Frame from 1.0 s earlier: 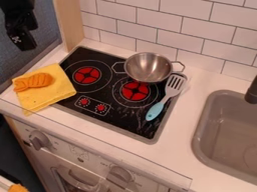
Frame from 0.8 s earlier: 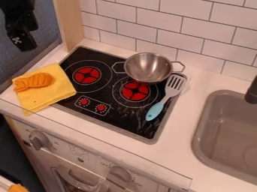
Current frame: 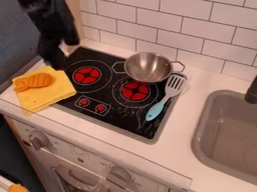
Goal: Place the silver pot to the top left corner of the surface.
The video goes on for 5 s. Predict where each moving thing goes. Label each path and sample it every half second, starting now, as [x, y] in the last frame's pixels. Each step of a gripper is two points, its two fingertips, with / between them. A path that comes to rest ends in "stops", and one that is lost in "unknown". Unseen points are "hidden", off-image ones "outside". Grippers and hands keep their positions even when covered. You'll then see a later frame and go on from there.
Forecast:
silver pot: [148, 69] [148, 69] [148, 69] [149, 68] [151, 67] [150, 66] [147, 69] [134, 54] [117, 52] [99, 50] [82, 48]
black robot gripper: [59, 69]/[74, 44] [91, 83]/[110, 58] [116, 89]/[132, 66] [131, 89]/[147, 68] [134, 84]/[145, 72] [135, 81]/[142, 74] [135, 84]/[140, 78] [123, 72]/[128, 65] [107, 69]/[112, 63] [91, 67]/[96, 60] [75, 65]/[80, 57]

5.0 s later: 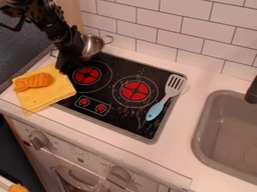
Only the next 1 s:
black robot gripper: [75, 65]/[80, 57] [68, 70]/[77, 56] [66, 71]/[78, 51]

